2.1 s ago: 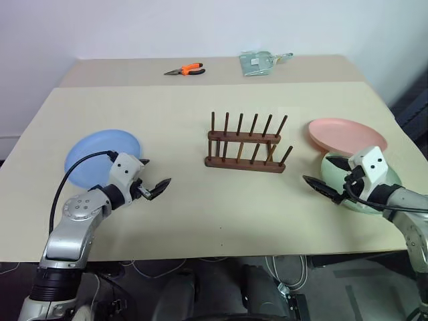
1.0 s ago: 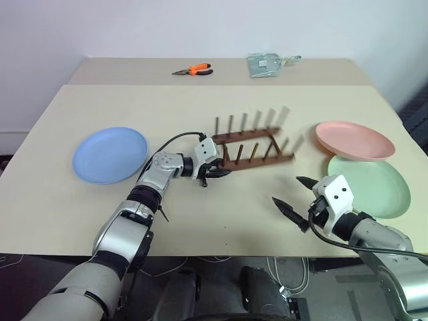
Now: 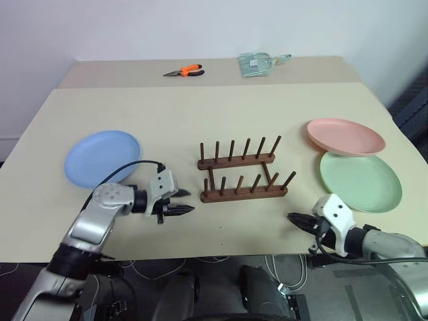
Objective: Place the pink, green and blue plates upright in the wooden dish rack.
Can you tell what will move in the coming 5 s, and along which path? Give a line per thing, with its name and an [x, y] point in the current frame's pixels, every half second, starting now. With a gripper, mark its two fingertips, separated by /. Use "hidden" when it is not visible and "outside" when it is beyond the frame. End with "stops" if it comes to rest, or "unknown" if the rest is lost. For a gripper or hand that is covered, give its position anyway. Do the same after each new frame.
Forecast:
wooden dish rack: [242, 175] [244, 157] [243, 149] [243, 149] [242, 149] [240, 149] [239, 149] [238, 149] [239, 149] [238, 149] [235, 149]
pink plate: [346, 137] [350, 139] [351, 139] [354, 131] [344, 120] [310, 122] [282, 124] [277, 125] [279, 126] [278, 125] [274, 124]
green plate: [360, 181] [364, 184] [365, 184] [366, 184] [365, 183] [367, 184] [367, 184] [366, 180] [362, 128] [330, 41] [243, 97]
left gripper: [195, 208]/[191, 194] [221, 189]/[215, 180] [216, 183]/[211, 175] [225, 193]/[220, 184] [224, 193]/[219, 185] [220, 191]/[215, 183] [218, 189]/[214, 181] [223, 191]/[218, 183] [222, 188]/[217, 180] [209, 181]/[203, 173] [185, 179]/[178, 172]
right gripper: [287, 217]/[288, 213] [269, 181]/[276, 177] [300, 168]/[310, 158] [347, 149]/[353, 139] [335, 137]/[339, 134] [311, 121]/[315, 120] [304, 121]/[311, 120] [339, 170]/[352, 165] [346, 123]/[351, 120] [344, 13]/[350, 12] [247, 64]/[251, 63]

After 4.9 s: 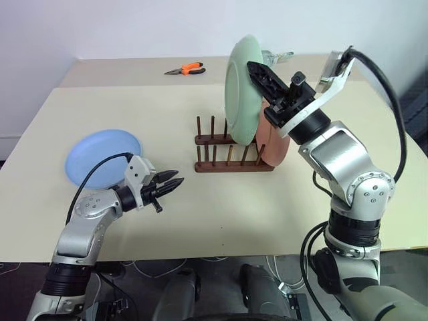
green plate: [243, 90] [242, 125] [239, 125] [243, 125] [237, 124] stops
blue plate: [103, 159] [103, 159] [101, 160] [104, 156] [158, 92] [173, 89] [174, 87] [179, 67] [195, 25] [205, 73] [206, 107]
left gripper: [185, 178]/[179, 171] [187, 183]/[178, 173] [45, 142]/[32, 137] [83, 169]/[80, 174] [117, 88]/[112, 92] [131, 82]/[126, 86] [131, 80]/[126, 83] [121, 89]/[113, 92] [104, 117]/[84, 120] [152, 163]/[137, 157] [167, 175]/[153, 167]
right gripper: [247, 63]/[251, 62] [247, 67]/[251, 65] [197, 108]/[223, 66] [185, 132]/[206, 93] [180, 156]/[187, 112] [176, 151]/[177, 122] [176, 146]/[174, 128] [177, 111]/[180, 107] [179, 41]/[197, 38] [198, 58]/[205, 57] [202, 78]/[205, 77]

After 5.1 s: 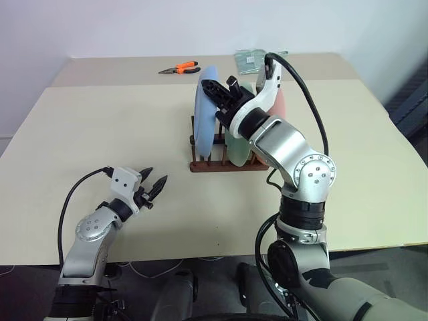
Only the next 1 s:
blue plate: [206, 112] [202, 124] [205, 126]
left gripper: [167, 175]/[153, 167] [173, 178]/[158, 169] [179, 181]/[165, 172]
right gripper: [201, 82]/[205, 80] [252, 115]/[263, 107] [321, 164]/[341, 150]

